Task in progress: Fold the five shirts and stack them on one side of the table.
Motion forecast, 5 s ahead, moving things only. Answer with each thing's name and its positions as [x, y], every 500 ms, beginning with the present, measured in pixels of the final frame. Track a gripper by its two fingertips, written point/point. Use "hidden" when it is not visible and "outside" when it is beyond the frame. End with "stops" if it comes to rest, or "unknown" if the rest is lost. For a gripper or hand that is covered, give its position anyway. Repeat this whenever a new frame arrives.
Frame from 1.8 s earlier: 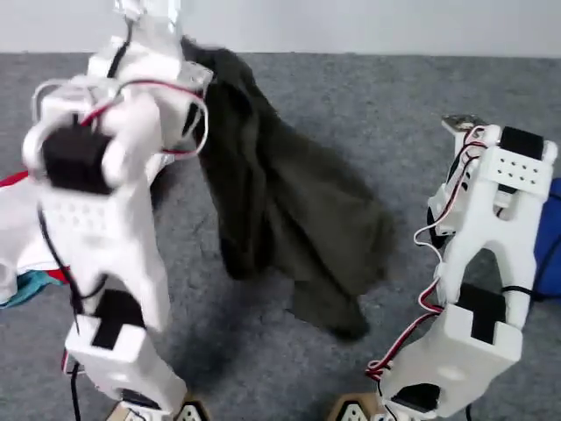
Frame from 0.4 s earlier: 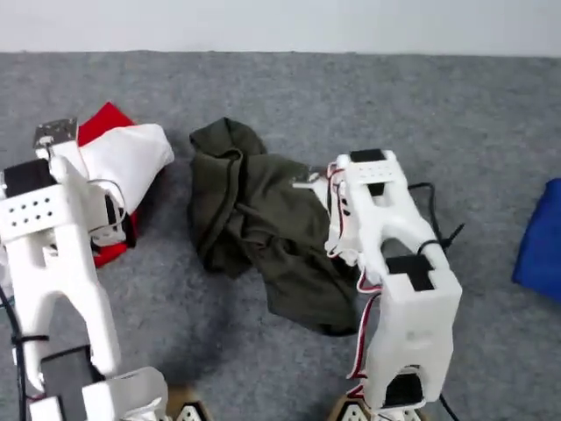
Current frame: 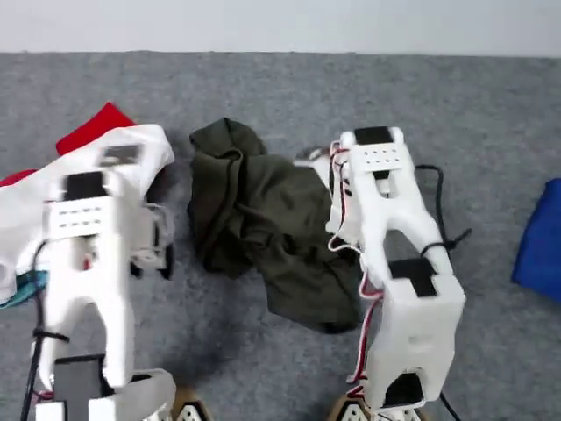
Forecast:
dark green printed T-shirt: [273, 232] [296, 203] [300, 208] [299, 209] [298, 210] [298, 208] [302, 203] [296, 187] [289, 268] [302, 248] [294, 266]
left gripper: [137, 275]/[167, 276] [191, 276]/[220, 286] [233, 274]/[255, 286] [224, 264]/[242, 274] [222, 260]/[233, 266] [224, 258]/[231, 262] [222, 232]/[229, 236] [156, 154]/[162, 156] [42, 225]/[52, 225] [123, 145]/[130, 146] [147, 180]/[172, 180]
right gripper: [351, 256]/[357, 254] [405, 232]/[411, 229] [418, 238]/[424, 235] [402, 276]/[419, 267] [390, 300]/[411, 292] [391, 280]/[398, 277] [393, 261]/[399, 258] [447, 200]/[453, 198] [491, 281]/[502, 281] [475, 195]/[482, 194] [430, 205]/[452, 200]

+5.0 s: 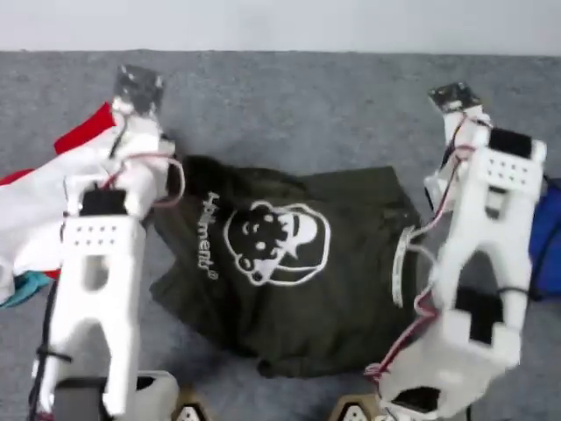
dark green printed T-shirt: [294, 266] [294, 266] [294, 265] [296, 255] [298, 243] [300, 236] [301, 236] [301, 236] [301, 237] [306, 239] [315, 243]
left gripper: [147, 180]/[172, 180] [144, 209]/[171, 210] [143, 234]/[167, 236] [143, 244]/[167, 247] [144, 251]/[167, 254] [145, 255]/[167, 258] stops
right gripper: [430, 205]/[452, 200] [400, 198]/[421, 193] [381, 195]/[392, 192] [392, 177]/[400, 175] [410, 156]/[417, 155] [418, 152]/[432, 150] [409, 205]/[430, 200] [400, 257]/[418, 252] [400, 273]/[411, 269] [423, 286]/[431, 284] [458, 275]/[472, 279]

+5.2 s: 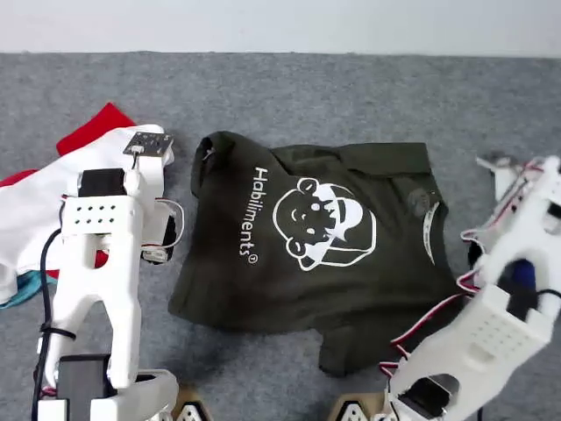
right gripper: [471, 265]/[489, 272] [438, 191]/[459, 194] [413, 174]/[432, 175] [411, 175]/[424, 175] [411, 170]/[418, 170] [414, 160]/[421, 160] [422, 140]/[430, 140] [420, 178]/[432, 178] [417, 216]/[435, 215] [414, 298]/[435, 294] [410, 350]/[431, 345]

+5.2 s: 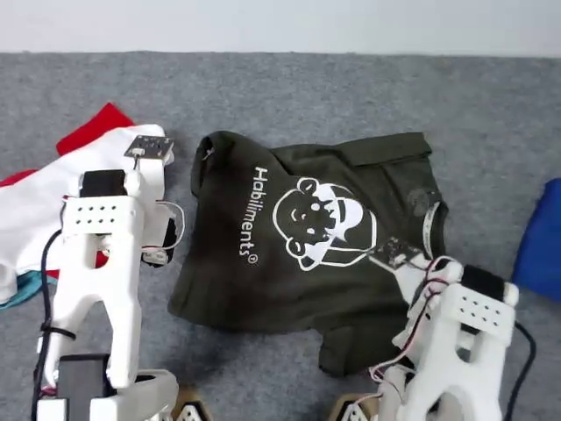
dark green printed T-shirt: [319, 243] [319, 243] [319, 243] [319, 243] [319, 243] [319, 239] [319, 239] [319, 230] [331, 220] [323, 229] [314, 231]
left gripper: [145, 260]/[165, 263] [145, 260]/[164, 265] [145, 261]/[164, 266] [145, 261]/[164, 267] [146, 282]/[168, 290] [178, 303]/[202, 314] [186, 313]/[193, 317] [192, 290]/[198, 292] [194, 219]/[200, 222] [172, 247]/[195, 257] [164, 246]/[188, 257]
right gripper: [409, 357]/[430, 351] [410, 355]/[427, 349] [412, 353]/[425, 348] [415, 346]/[422, 344] [418, 339]/[425, 337] [435, 316]/[442, 313] [437, 312]/[444, 310] [442, 299]/[449, 296] [458, 276]/[465, 274] [413, 296]/[435, 289] [383, 338]/[404, 331]

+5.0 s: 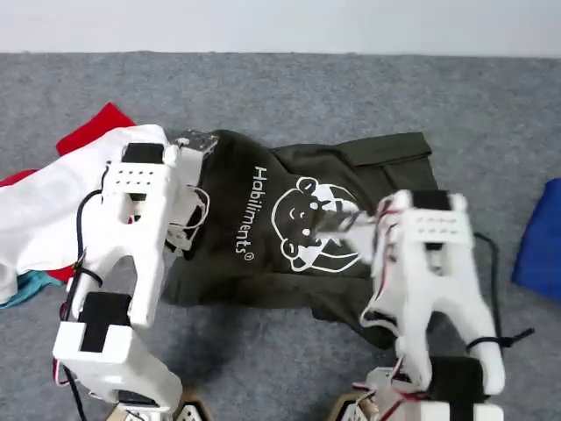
dark green printed T-shirt: [314, 231] [314, 231] [314, 231] [310, 222] [311, 220] [314, 223] [314, 223] [314, 223] [313, 222] [312, 221] [315, 218]
left gripper: [164, 246]/[188, 257] [163, 250]/[187, 261] [162, 254]/[185, 264] [161, 254]/[185, 265] [173, 254]/[195, 266] [176, 253]/[198, 267] [176, 261]/[197, 275] [176, 261]/[197, 275] [176, 261]/[197, 275] [180, 263]/[201, 276] [196, 274]/[217, 289]
right gripper: [383, 338]/[404, 331] [375, 339]/[391, 334] [368, 340]/[377, 337] [397, 296]/[404, 293] [414, 282]/[422, 279] [435, 282]/[451, 284] [452, 291]/[472, 289] [432, 312]/[449, 312] [418, 307]/[429, 307] [415, 293]/[422, 291] [417, 278]/[427, 274]

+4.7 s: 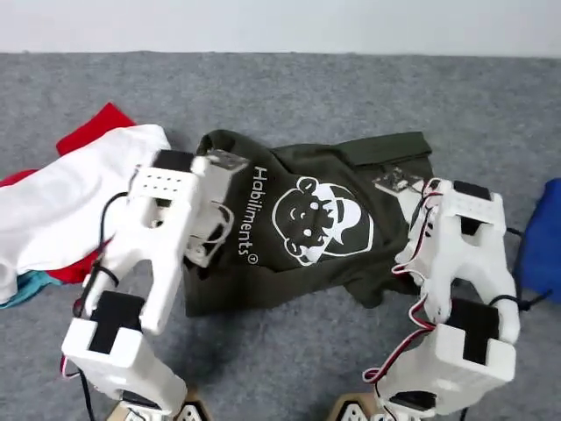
dark green printed T-shirt: [312, 220] [316, 216] [320, 212] [318, 210] stops
left gripper: [182, 264]/[203, 277] [206, 280]/[226, 297] [221, 284]/[238, 300] [209, 251]/[217, 254] [202, 249]/[212, 253] [186, 219]/[204, 226] [190, 206]/[212, 213] [201, 209]/[224, 214] [188, 203]/[212, 198] [199, 208]/[219, 207] [208, 212]/[224, 214]
right gripper: [415, 289]/[422, 287] [418, 270]/[431, 265] [421, 255]/[439, 248] [421, 255]/[439, 248] [421, 255]/[439, 248] [421, 255]/[439, 248] [421, 255]/[439, 248] [420, 255]/[439, 248] stops

